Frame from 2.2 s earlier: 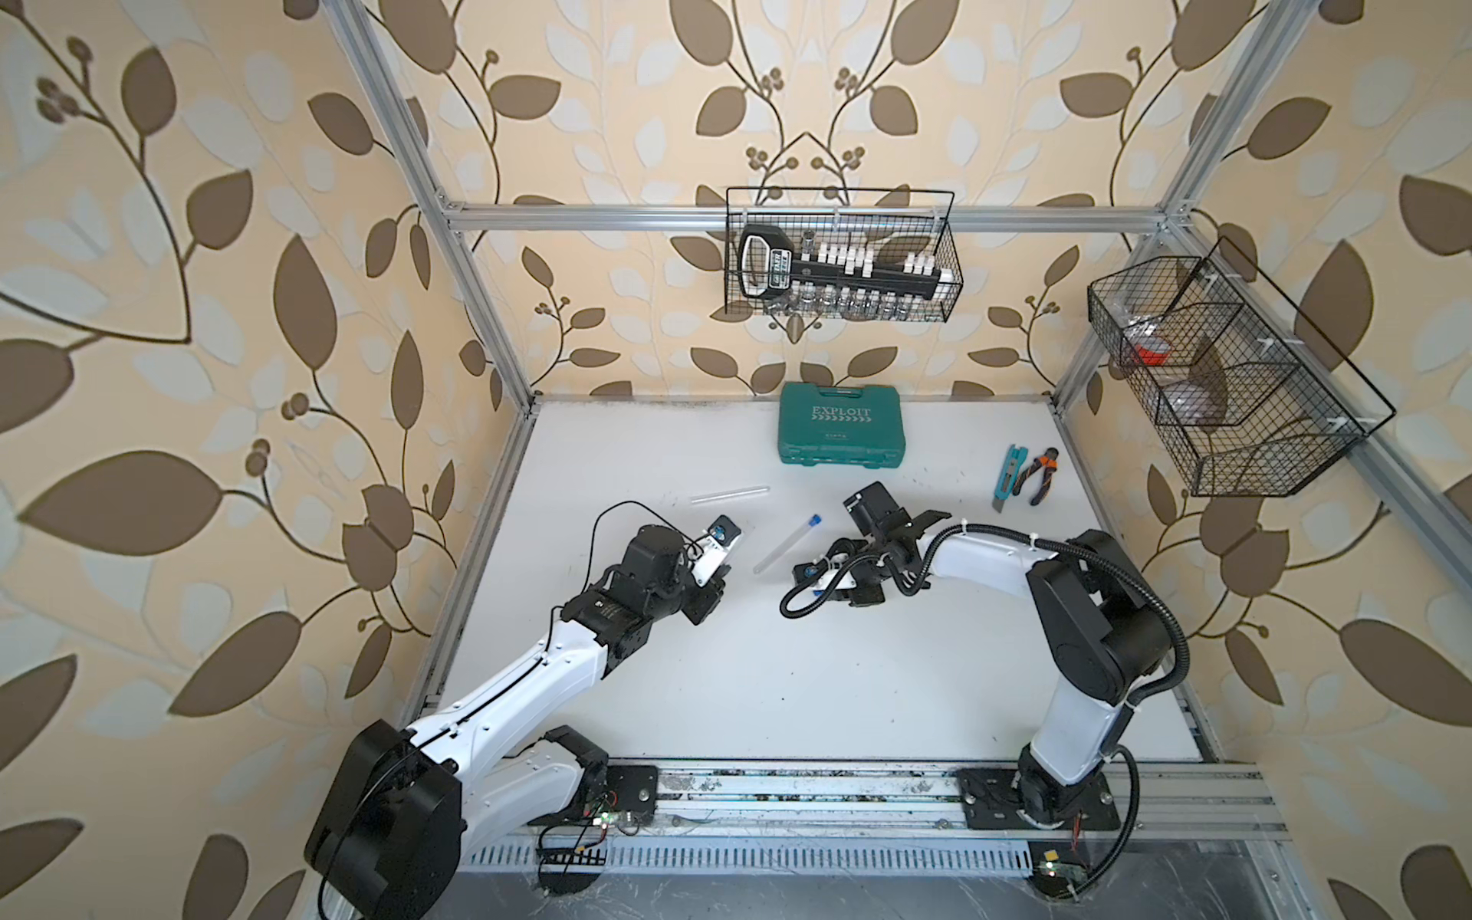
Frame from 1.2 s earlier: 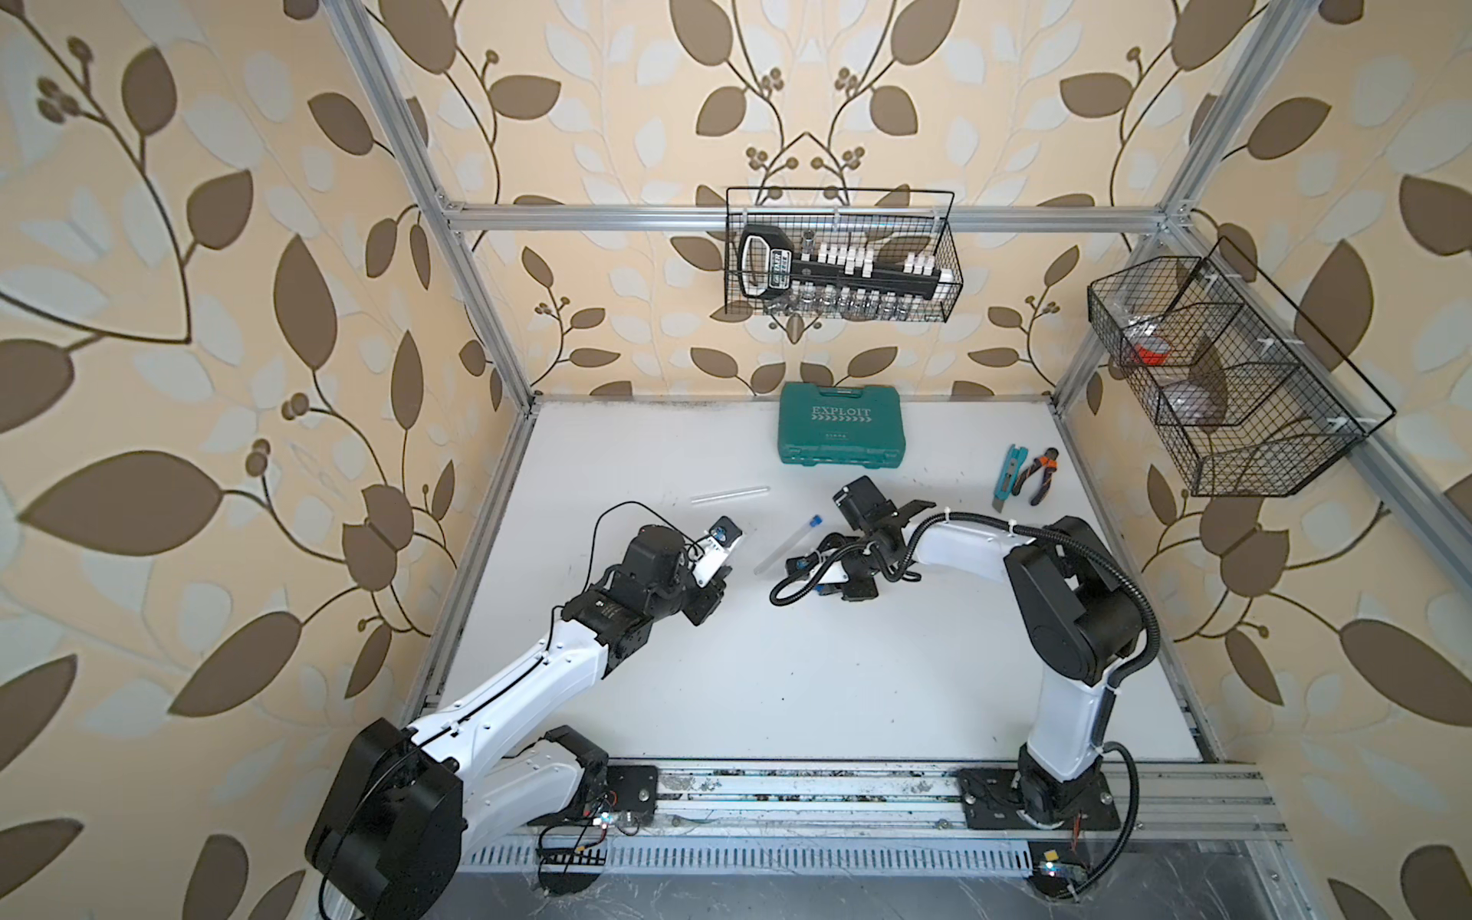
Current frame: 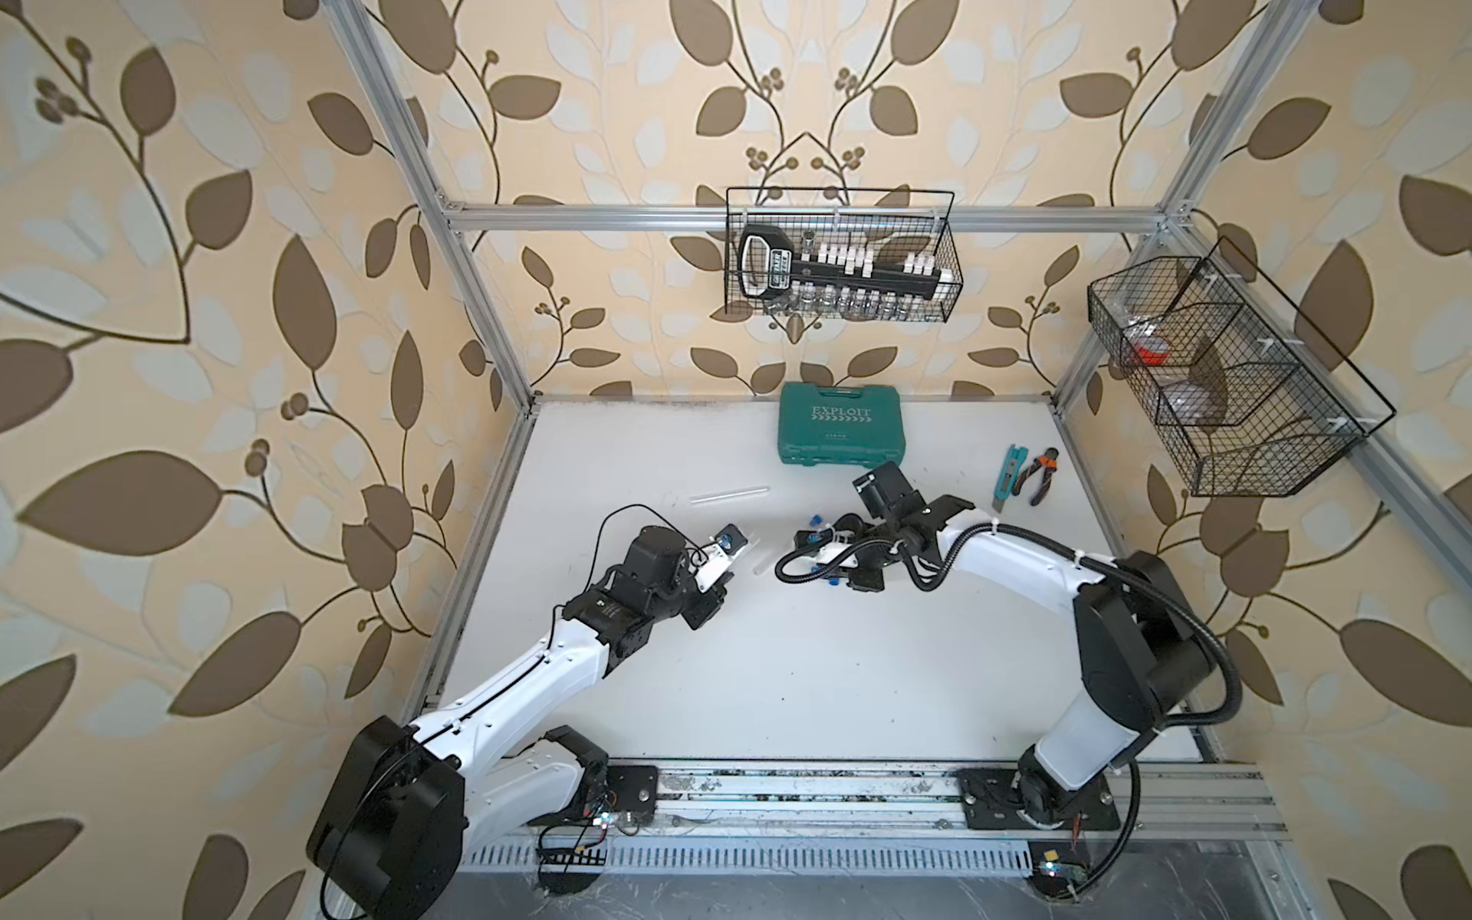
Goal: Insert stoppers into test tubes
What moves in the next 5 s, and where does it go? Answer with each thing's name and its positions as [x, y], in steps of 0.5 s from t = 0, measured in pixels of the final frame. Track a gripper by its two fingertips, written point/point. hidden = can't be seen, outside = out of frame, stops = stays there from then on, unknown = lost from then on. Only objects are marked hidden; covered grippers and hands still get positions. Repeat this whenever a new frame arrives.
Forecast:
clear test tube: [731, 582] [750, 596] [760, 603] [761, 603] [761, 604] [761, 606] [760, 609] [758, 609] [768, 622] [791, 622] [804, 590]
blue stopper: [833, 580] [835, 584] [826, 603] [815, 609] [807, 611] [802, 614] [799, 617] [796, 619] [807, 635] [822, 619] [814, 555]
robot's left gripper: [724, 569]/[729, 575] [741, 596]/[743, 605] [748, 594]/[749, 602] [750, 595]/[750, 603] [752, 595]/[752, 603] [746, 596]/[746, 604] [747, 594]/[746, 601] [747, 597]/[745, 604] [763, 613]/[762, 621] [790, 607]/[793, 616] [809, 590]/[812, 598]
robot's right gripper: [821, 576]/[820, 569] [839, 592]/[839, 584] [828, 612]/[828, 605] [813, 615]/[813, 608] [811, 616]/[811, 609] [803, 617]/[804, 611] [799, 618]/[800, 614] [795, 620]/[797, 617] [780, 612]/[784, 602] [844, 496]/[859, 482] [829, 538]/[837, 556]

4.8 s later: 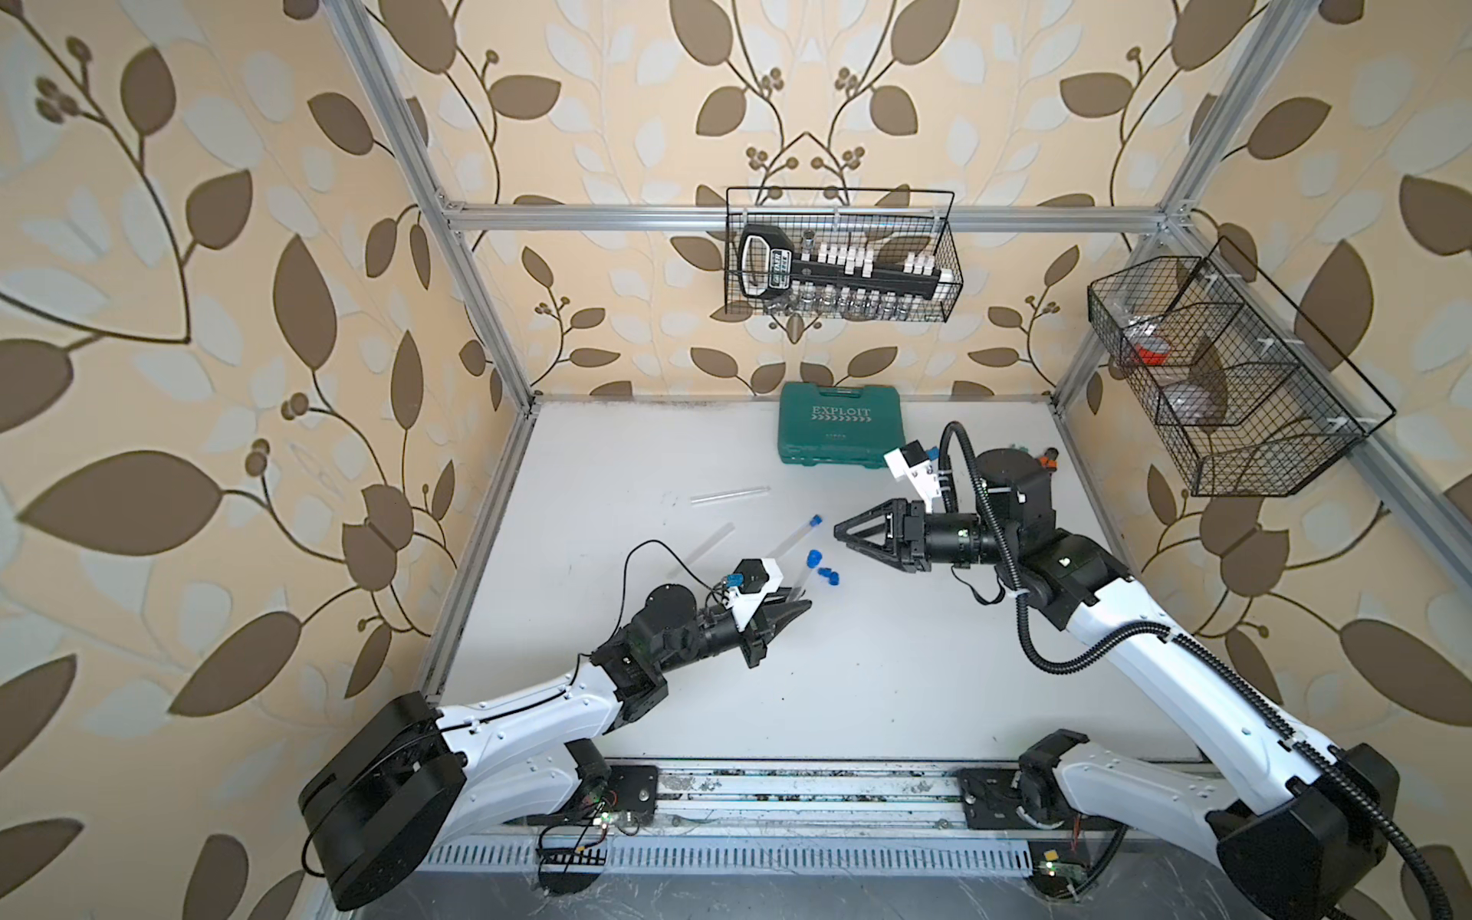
clear test tube: [800, 593] [806, 592] [806, 598] [805, 599] [807, 585] [803, 553] [776, 530] stops
blue stopper: [814, 557] [815, 557] [817, 563] [819, 566] [823, 553] [826, 522] [806, 503] stops
robot's left gripper: [804, 593]/[808, 600] [813, 590]/[817, 597] [816, 598]/[820, 606] [812, 593]/[816, 601] [810, 594]/[814, 601] [805, 583]/[809, 589] [771, 545]/[776, 550] [763, 534]/[767, 539] stops
robot's right gripper: [836, 530]/[847, 541] [816, 548]/[824, 568] [816, 555]/[822, 573] [817, 555]/[821, 571] [818, 556]/[823, 573] [886, 468]/[884, 481] [907, 502]/[925, 517] [909, 512]/[930, 526] stops

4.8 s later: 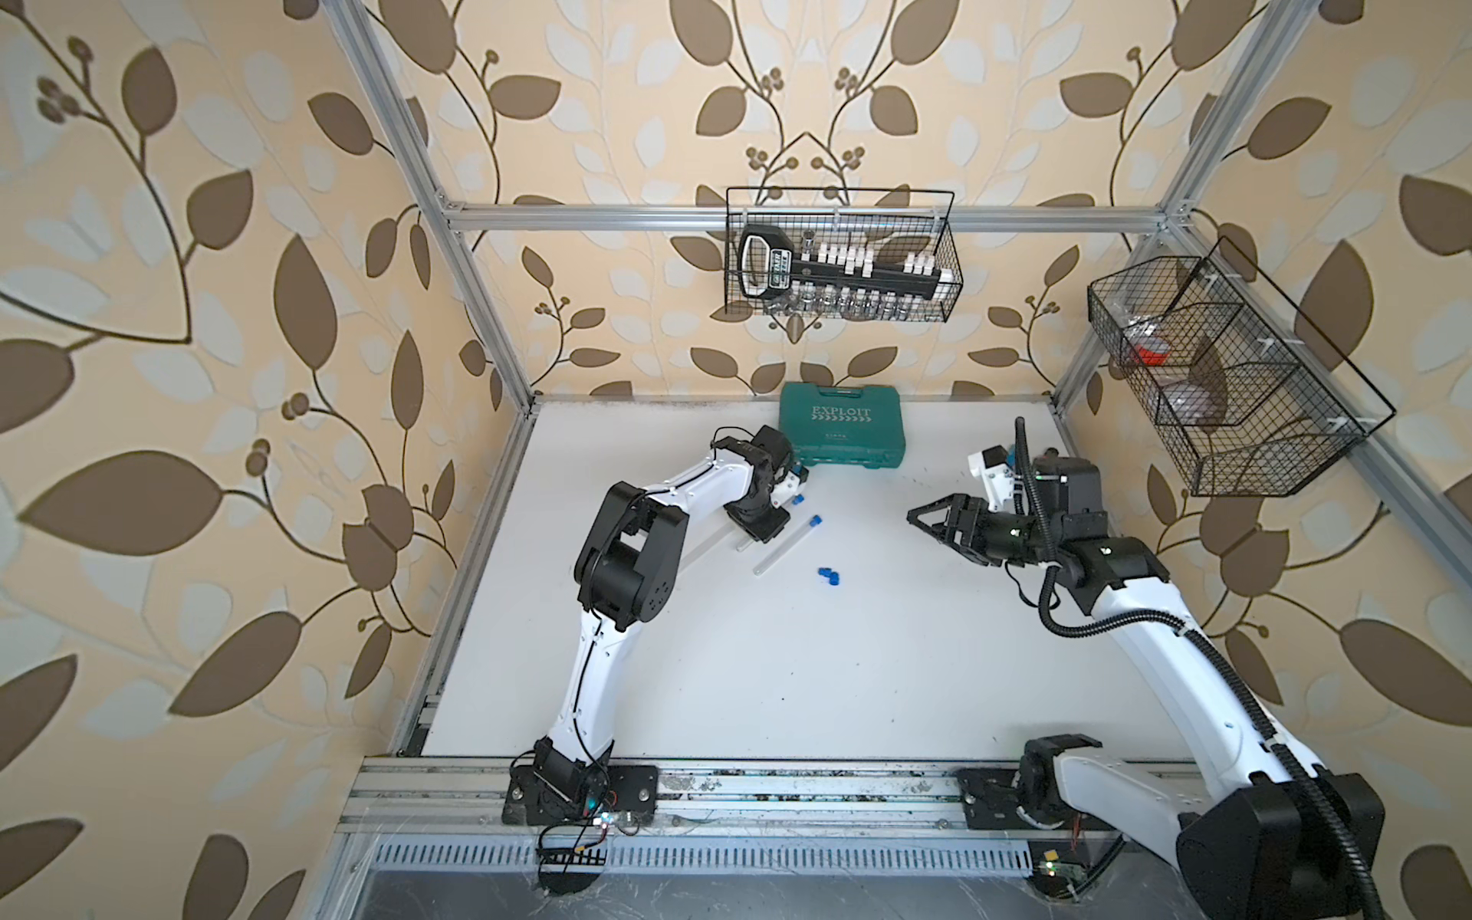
clear test tube: [699, 550] [699, 550] [699, 550] [699, 550] [699, 550] [699, 550] [699, 550] [699, 550] [722, 531] [761, 559] [764, 560]
robot's left gripper: [764, 533]/[768, 537] [762, 529]/[771, 536] [760, 524]/[773, 536] [726, 508]/[741, 521] [685, 542]/[701, 556] [688, 553]/[700, 564] [693, 553]/[698, 558] [694, 552]/[698, 556] [715, 538]/[718, 543] [759, 567]/[761, 573] [765, 566]/[767, 572]
robot's right gripper: [910, 516]/[930, 529] [910, 516]/[930, 529] [910, 518]/[930, 531] [908, 519]/[929, 532] [908, 522]/[928, 535] [907, 525]/[928, 538] [907, 526]/[928, 539] [907, 530]/[928, 544] [879, 536]/[900, 548] [810, 542]/[830, 552] [793, 552]/[805, 558]

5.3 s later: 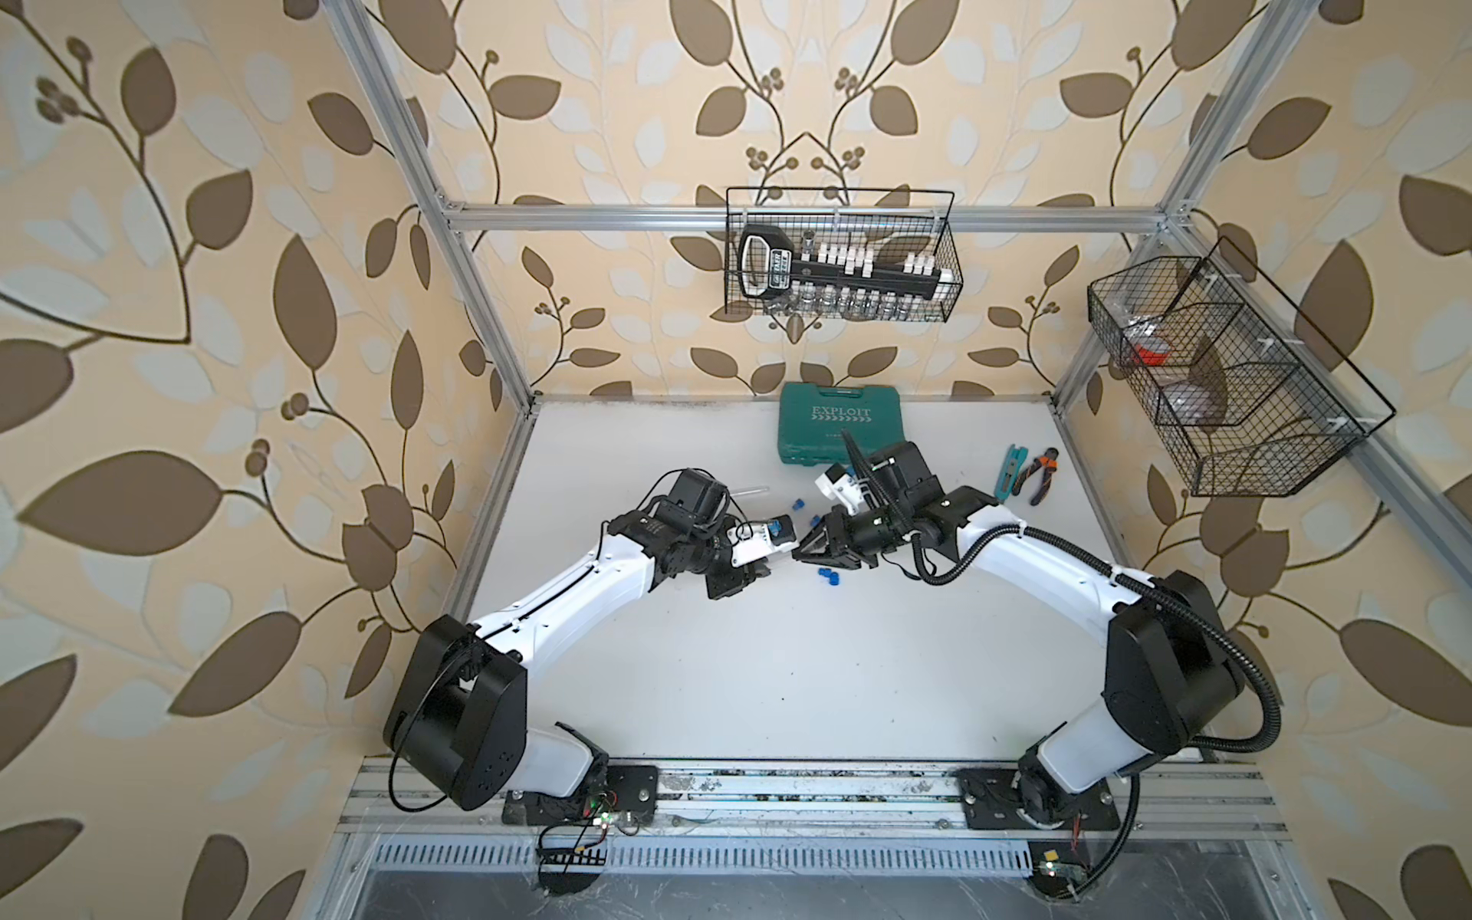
clear test tube: [766, 561] [766, 561] [761, 557] [761, 557] [761, 557] [758, 554] [741, 543] [725, 540] stops
robot's left gripper: [766, 566]/[767, 572] [766, 558]/[770, 576] [764, 551]/[772, 579] [768, 555]/[773, 569] [771, 561]/[773, 569] [768, 556]/[771, 564] [735, 531]/[739, 537] [717, 523]/[722, 529] stops
robot's right gripper: [793, 553]/[801, 557] [795, 554]/[798, 556] [793, 547]/[796, 548] [793, 546]/[796, 548] [794, 546]/[796, 548] [798, 536]/[814, 542] [860, 508]/[883, 492] [839, 563]/[862, 556] [830, 598]/[856, 597] [827, 583]/[845, 582] [829, 581]/[840, 580]

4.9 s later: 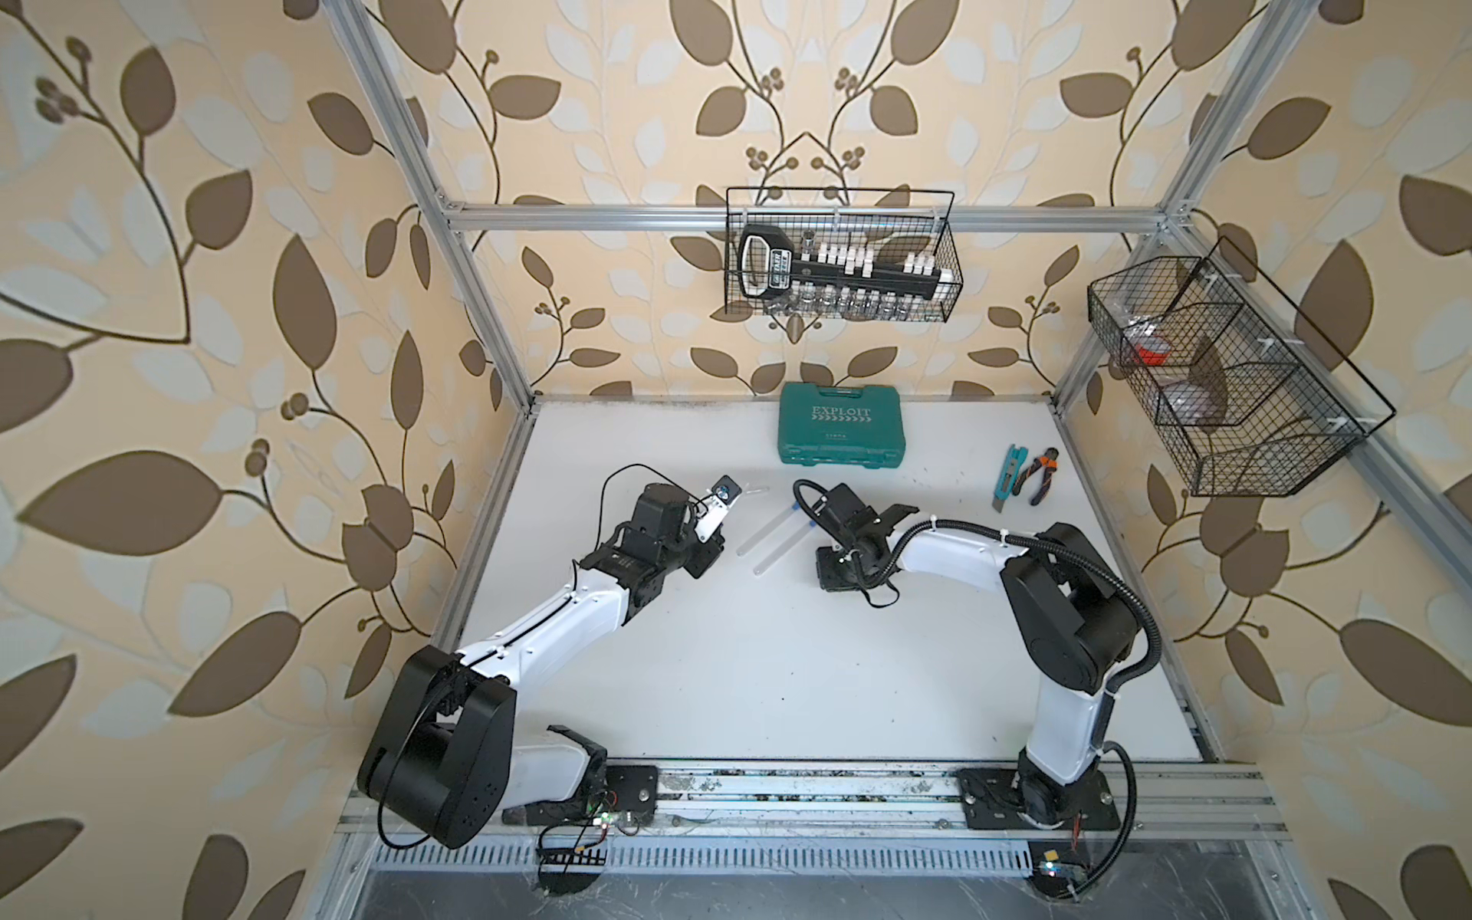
clear test tube: [722, 538] [722, 538] [726, 556] [742, 579] [754, 592] [755, 594] [758, 595] [761, 600] [769, 609] [783, 621] [796, 629]
blue stopper: hidden hidden hidden [837, 581] [823, 608] [811, 609] [808, 609] [806, 614] [813, 625] [829, 641] [844, 649]
robot's left gripper: [712, 520]/[718, 525] [712, 520]/[718, 525] [718, 534]/[722, 540] [749, 566]/[750, 574] [755, 593]/[755, 601] [756, 591]/[756, 600] [757, 594]/[757, 602] [756, 592]/[755, 600] [754, 589]/[752, 596] [758, 591]/[756, 598] [798, 615]/[797, 624]
robot's right gripper: [829, 581]/[840, 580] [831, 580]/[838, 580] [850, 577]/[856, 576] [838, 589]/[843, 582] [821, 621]/[823, 612] [810, 619]/[812, 611] [810, 617]/[812, 609] [807, 616]/[808, 610] [802, 617]/[804, 613] [798, 619]/[800, 614] [775, 546]/[783, 527]

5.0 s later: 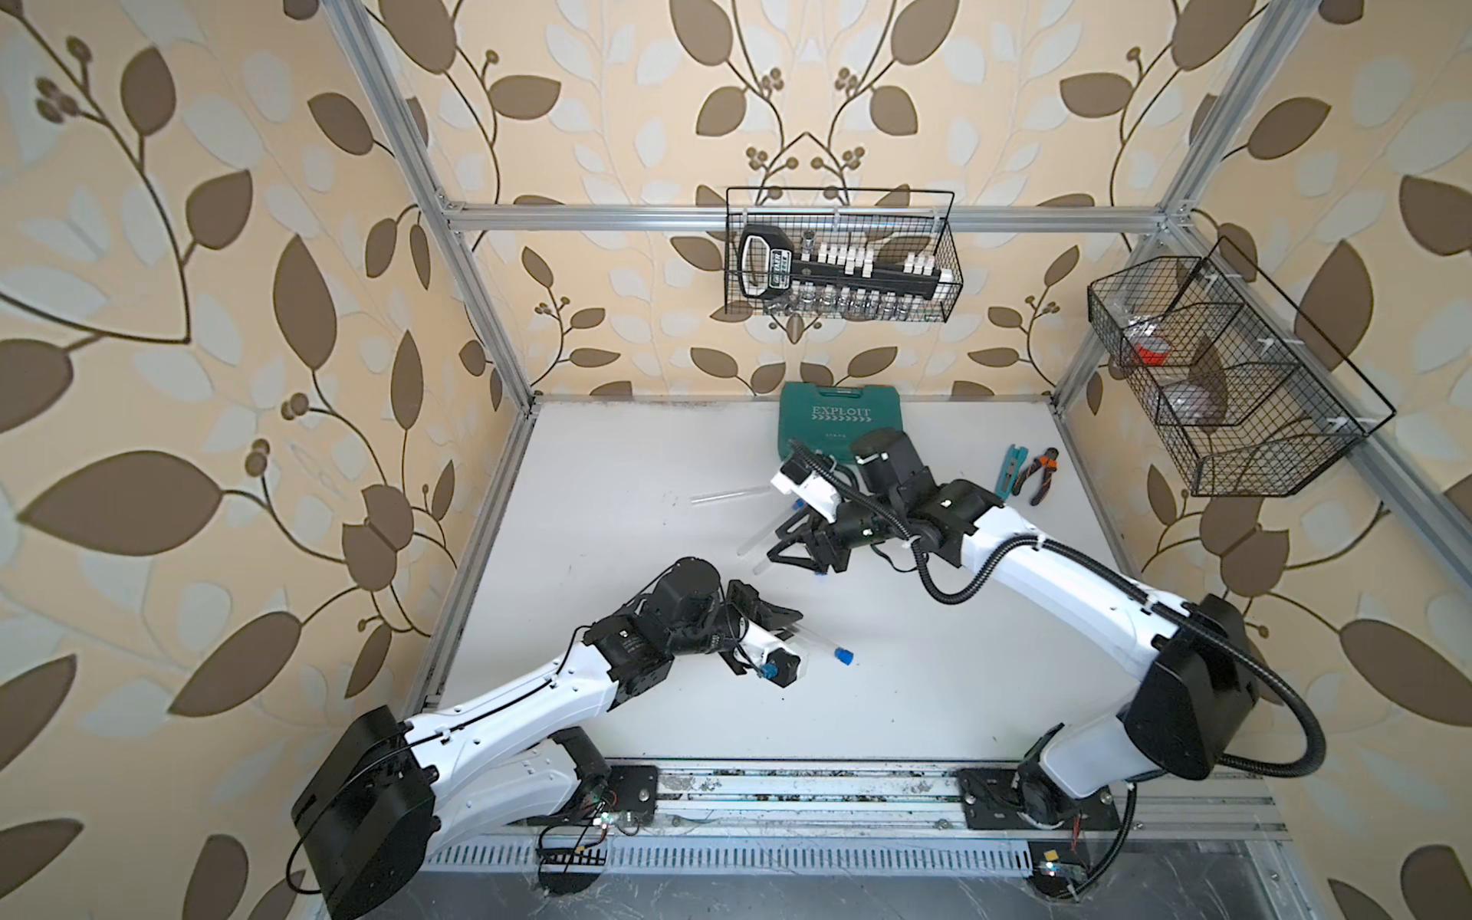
clear test tube: [796, 632] [801, 585] [813, 559] [817, 561] [817, 561] [817, 561] [817, 561] [817, 561] [817, 556] stops
blue stopper: [844, 655] [840, 567] [831, 527] [833, 529] [833, 531] [834, 531] [835, 531] [841, 531] [842, 526] stops
robot's left gripper: [798, 616]/[796, 624] [807, 575]/[810, 583] [818, 556]/[823, 563] [823, 558]/[827, 566] [826, 557]/[829, 565] [825, 562]/[829, 570] [825, 560]/[829, 568] [834, 555]/[837, 564] [832, 550]/[835, 559] stops
robot's right gripper: [770, 554]/[778, 535] [900, 476]/[907, 481] [851, 518]/[854, 534] [837, 519]/[838, 534] [834, 526]/[835, 539] [831, 532]/[833, 542] [831, 529]/[832, 538] [837, 525]/[834, 531] stops

